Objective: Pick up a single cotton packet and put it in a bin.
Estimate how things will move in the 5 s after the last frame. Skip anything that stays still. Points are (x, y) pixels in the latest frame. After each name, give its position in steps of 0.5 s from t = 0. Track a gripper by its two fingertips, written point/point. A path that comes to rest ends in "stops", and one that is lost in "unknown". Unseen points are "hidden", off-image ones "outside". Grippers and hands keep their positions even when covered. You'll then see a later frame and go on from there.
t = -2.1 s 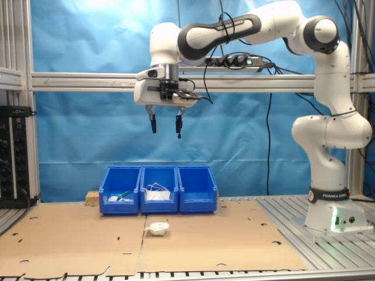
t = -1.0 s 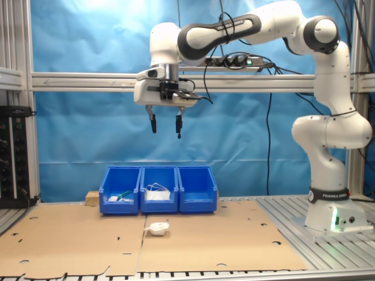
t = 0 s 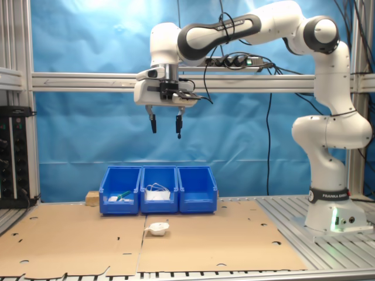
gripper: (155, 133)/(177, 133) (155, 133)/(177, 133) (155, 133)/(177, 133) (155, 136)/(177, 135) (155, 145)/(177, 142) (157, 164)/(179, 161) (155, 180)/(177, 175) (152, 189)/(173, 185) (150, 204)/(172, 200) (151, 223)/(173, 218) (149, 232)/(171, 228)

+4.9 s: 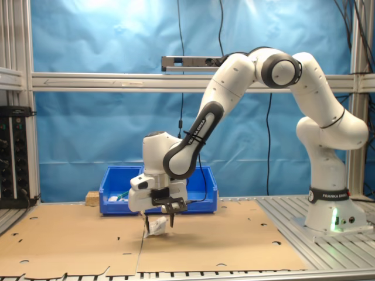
white cotton packet: (156, 227) (158, 227) (158, 227) (158, 227) (158, 227) (158, 226) (157, 224) (156, 223) (156, 222) (153, 197) (160, 164)
gripper: (150, 231)/(171, 226) (148, 234)/(170, 229) (148, 233)/(170, 229) (147, 233)/(169, 228) (147, 232)/(169, 228) (147, 232)/(169, 228) (151, 231)/(165, 228) (156, 230)/(160, 230) (156, 228)/(159, 228) (152, 202)/(156, 202) (158, 165)/(161, 164)

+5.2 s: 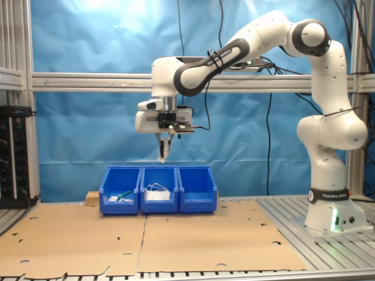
white cotton packet: (163, 150) (183, 145) (195, 148) (197, 150) (197, 153) (196, 158) (196, 174) (196, 196) stops
gripper: (163, 156)/(167, 156) (182, 149)/(185, 149) (197, 152)/(200, 152) (198, 155)/(201, 154) (196, 154)/(199, 154) (196, 154)/(199, 154) (190, 155)/(203, 152) stops

